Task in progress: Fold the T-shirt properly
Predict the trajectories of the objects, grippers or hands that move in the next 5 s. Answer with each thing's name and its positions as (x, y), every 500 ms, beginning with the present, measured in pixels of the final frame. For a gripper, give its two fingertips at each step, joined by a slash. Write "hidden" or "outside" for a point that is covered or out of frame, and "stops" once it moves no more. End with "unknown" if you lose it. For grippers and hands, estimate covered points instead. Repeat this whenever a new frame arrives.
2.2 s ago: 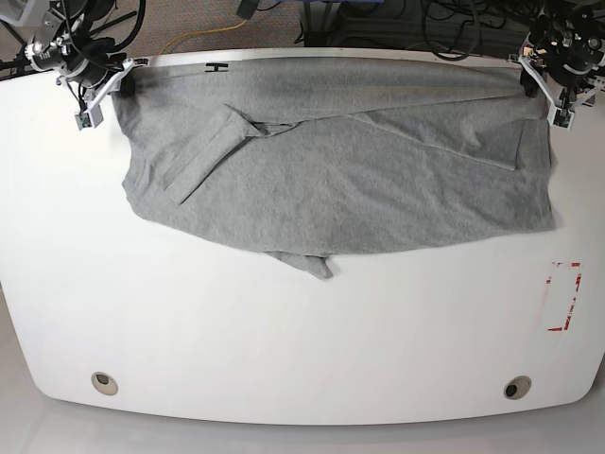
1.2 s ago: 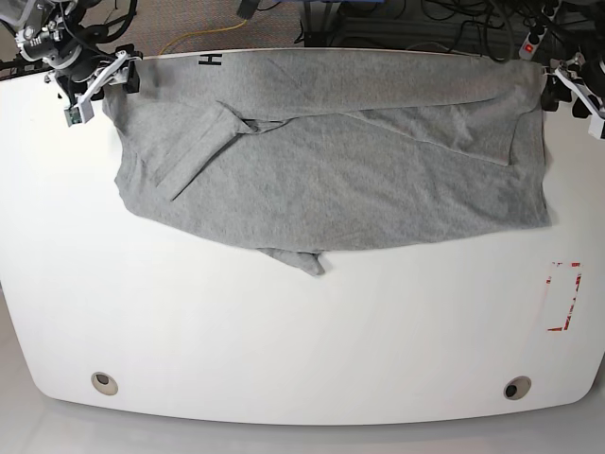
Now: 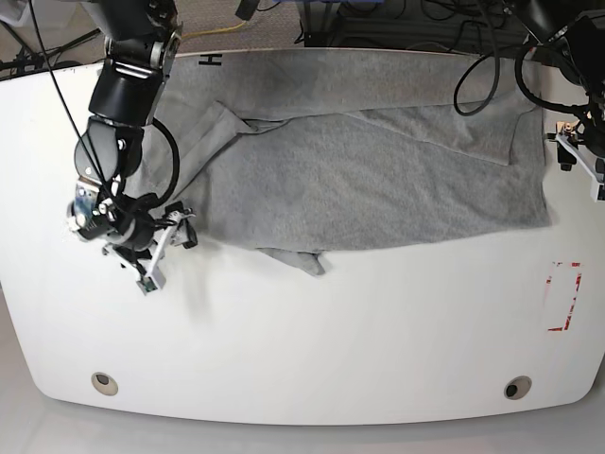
grey T-shirt with black lettering: (327, 146) (327, 146) (327, 146) (327, 146) (327, 146) (325, 151) (322, 169) (320, 178) stops
robot's left gripper: (597, 177)/(568, 174) (597, 174)/(568, 171) (595, 171)/(567, 167) (596, 170)/(568, 167) (596, 166)/(567, 162) (595, 166)/(567, 162) (594, 163)/(566, 159) (595, 165)/(566, 161) (590, 178)/(561, 174) (528, 209)/(499, 200) (584, 199)/(556, 199)
robot's right gripper: (192, 249)/(163, 258) (264, 273)/(238, 283) (306, 263)/(281, 276) (317, 267)/(292, 280) (311, 259)/(302, 265) (300, 292)/(299, 293) (282, 333)/(281, 333) (241, 323)/(206, 335) (199, 284)/(167, 290) (195, 263)/(164, 271) (252, 298)/(220, 306)

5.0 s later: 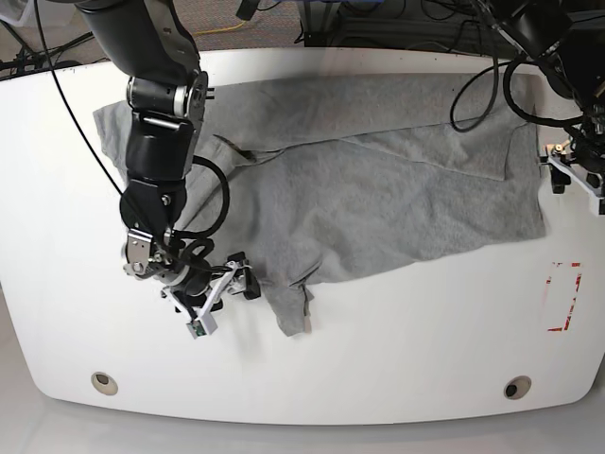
grey T-shirt with black lettering: (320, 178) (320, 178) (320, 178) (320, 178) (316, 181) (305, 192) (297, 195) (294, 181) (291, 164) stops
robot's left gripper: (584, 199)/(556, 199) (600, 212)/(566, 219) (568, 225)/(535, 230) (553, 227)/(524, 233) (527, 236)/(519, 237) (525, 253)/(524, 253) (531, 246)/(530, 245) (529, 226)/(528, 226) (522, 174)/(522, 174) stops
robot's right gripper: (252, 298)/(220, 306) (288, 306)/(255, 318) (286, 307)/(254, 314) (291, 301)/(260, 305) (275, 295)/(273, 296) (245, 322)/(243, 322) (214, 299)/(212, 299) (201, 241)/(199, 241) (223, 182)/(200, 190) (183, 211)/(148, 217) (187, 253)/(155, 260)

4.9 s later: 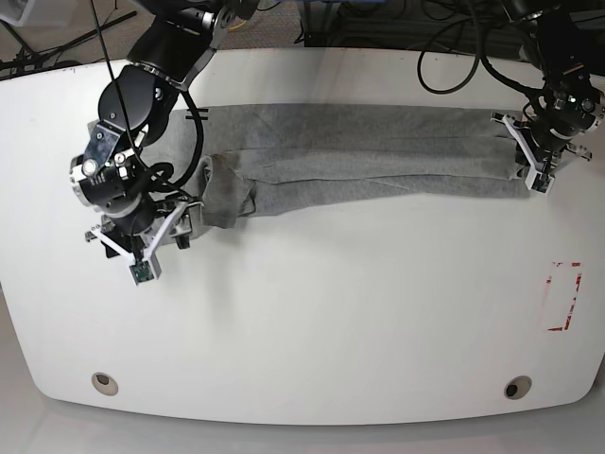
grey T-shirt with black lettering: (291, 164) (291, 164) (291, 164) (293, 163) (295, 162) (297, 161) (302, 158) (302, 157) (302, 157) (312, 155) (314, 154)
robot's left gripper: (523, 170)/(522, 170) (522, 170)/(521, 170) (522, 170)/(521, 170) (522, 172)/(522, 171) (522, 171)/(521, 171) (523, 171)/(522, 170) (523, 170)/(522, 170) (524, 170)/(523, 170) (524, 169)/(523, 169) (563, 160)/(530, 152) (578, 144)/(551, 146)
robot's right gripper: (180, 249)/(146, 256) (193, 252)/(165, 256) (199, 239)/(171, 244) (192, 240)/(189, 240) (157, 246)/(155, 246) (142, 197)/(140, 198) (106, 167)/(99, 167) (114, 172)/(81, 170) (156, 179)/(139, 179) (148, 175)/(131, 174) (147, 177)/(130, 176)

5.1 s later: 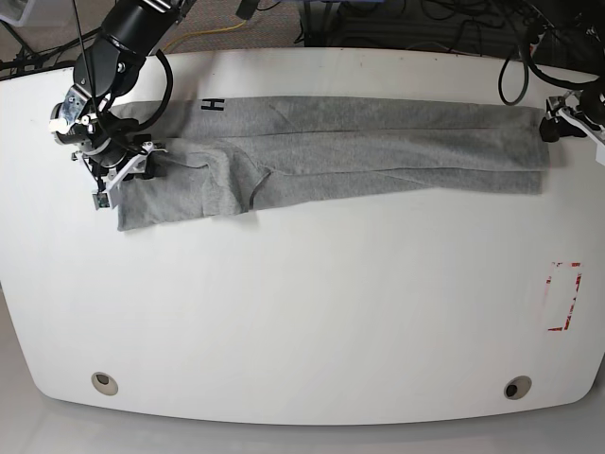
grey T-shirt with black lettering: (314, 154) (314, 154) (314, 153) (315, 152) (314, 151) (297, 153) (283, 153) (274, 153) (271, 152) (271, 152) (269, 158)
robot's left gripper: (576, 143)/(551, 146) (557, 154)/(530, 158) (535, 160)/(512, 165) (527, 154)/(521, 155) (524, 167)/(519, 166) (443, 168)/(438, 165) (370, 167)/(365, 163) (327, 172)/(307, 148) (341, 189)/(318, 160) (406, 155)/(388, 139) (404, 158)/(386, 143)
robot's right gripper: (147, 176)/(131, 176) (148, 171)/(131, 171) (149, 170)/(133, 170) (149, 170)/(132, 170) (149, 170)/(133, 170) (150, 170)/(134, 170) (150, 170)/(133, 170) (152, 171)/(136, 170) (151, 173)/(135, 172) (117, 193)/(76, 185) (130, 176)/(102, 165)

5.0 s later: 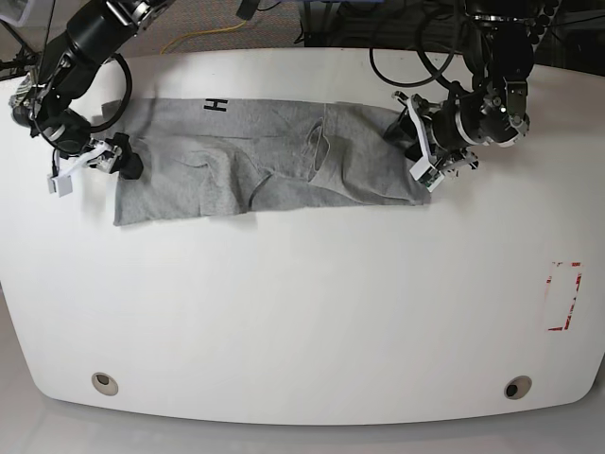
grey T-shirt with black lettering: (268, 159) (274, 159) (277, 159) (280, 164) (313, 167) (332, 168) (336, 167) (338, 165) stops
robot's left gripper: (404, 159)/(387, 145) (406, 185)/(388, 171) (445, 199)/(426, 190) (413, 188)/(395, 179) (405, 182)/(387, 174) (404, 178)/(386, 170) (404, 177)/(386, 169) (449, 181)/(430, 173) (482, 158)/(462, 150) stops
robot's right gripper: (133, 176)/(106, 165) (184, 180)/(156, 173) (168, 177)/(166, 177) (189, 197)/(186, 198) (294, 194)/(292, 195) (353, 194)/(351, 196) (390, 183)/(357, 195) (353, 153)/(322, 175) (324, 179)/(292, 198) (305, 190)/(274, 203) (371, 137)/(342, 157)

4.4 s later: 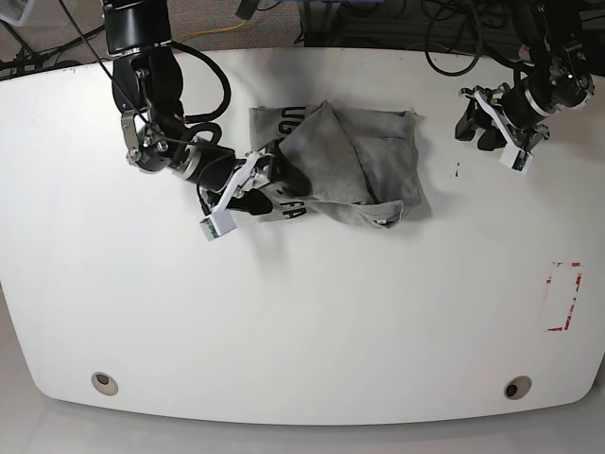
grey T-shirt with black lettering: (338, 165) (340, 163) (341, 161) (342, 160) (342, 160) (343, 164) (351, 174) (372, 181) (387, 185) (418, 187) (521, 174)
robot's left gripper: (480, 154)/(461, 146) (481, 155)/(462, 147) (493, 162)/(473, 152) (495, 197)/(474, 184) (396, 178)/(379, 160) (387, 140)/(372, 122) (413, 217)/(398, 200) (424, 243)/(407, 224) (401, 224)/(368, 205) (449, 213)/(418, 203) (595, 191)/(568, 185)
robot's right gripper: (303, 197)/(272, 209) (362, 141)/(333, 160) (416, 122)/(392, 154) (378, 166)/(349, 194) (295, 230)/(284, 234) (273, 209)/(264, 216) (270, 160)/(261, 168) (349, 131)/(341, 141) (291, 166)/(281, 175) (246, 185)/(236, 192) (248, 194)/(237, 202)

